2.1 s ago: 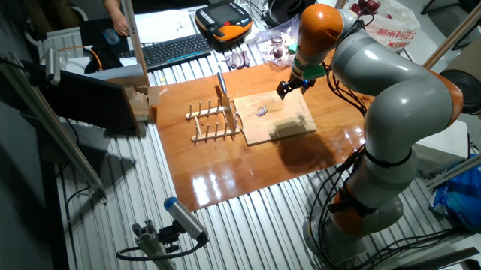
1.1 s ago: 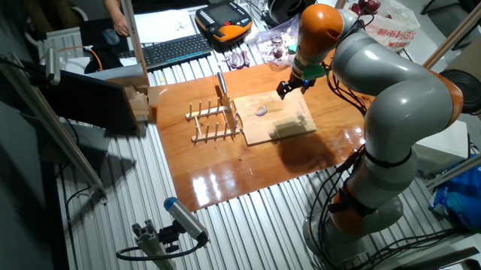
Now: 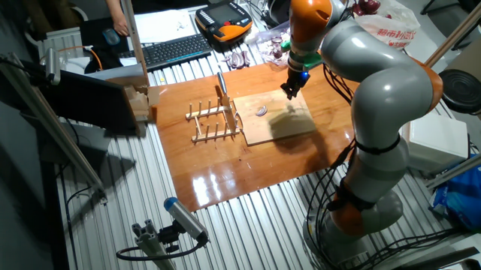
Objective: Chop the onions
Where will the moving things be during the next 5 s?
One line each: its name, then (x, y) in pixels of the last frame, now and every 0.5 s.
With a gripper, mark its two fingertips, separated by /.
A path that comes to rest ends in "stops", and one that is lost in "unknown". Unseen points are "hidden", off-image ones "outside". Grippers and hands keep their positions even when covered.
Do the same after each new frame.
gripper: (287, 99)/(291, 97) (289, 98)/(289, 98) (289, 98)/(289, 98) (288, 98)/(288, 98) (284, 97)/(285, 97) (267, 97)/(271, 96) (253, 103)/(258, 102) (248, 105)/(248, 105) (246, 105)/(247, 105) (233, 105)/(242, 104) (225, 107)/(236, 107)

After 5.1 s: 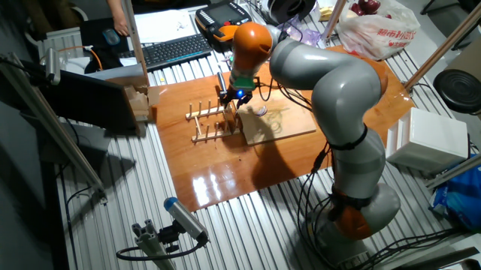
steel kitchen knife: (227, 106) (227, 106) (227, 106) (226, 106) (226, 105) (229, 102) (236, 100) (243, 99) (250, 96) (257, 99) (256, 100)
gripper: (225, 107)/(236, 107) (222, 108)/(232, 108) (222, 110)/(229, 109) (224, 110)/(226, 109) (225, 109)/(225, 109) (227, 106)/(228, 106) (232, 105)/(233, 105) (240, 102)/(241, 102) (247, 99)/(247, 99) (256, 101)/(256, 100) (255, 102)/(255, 101)

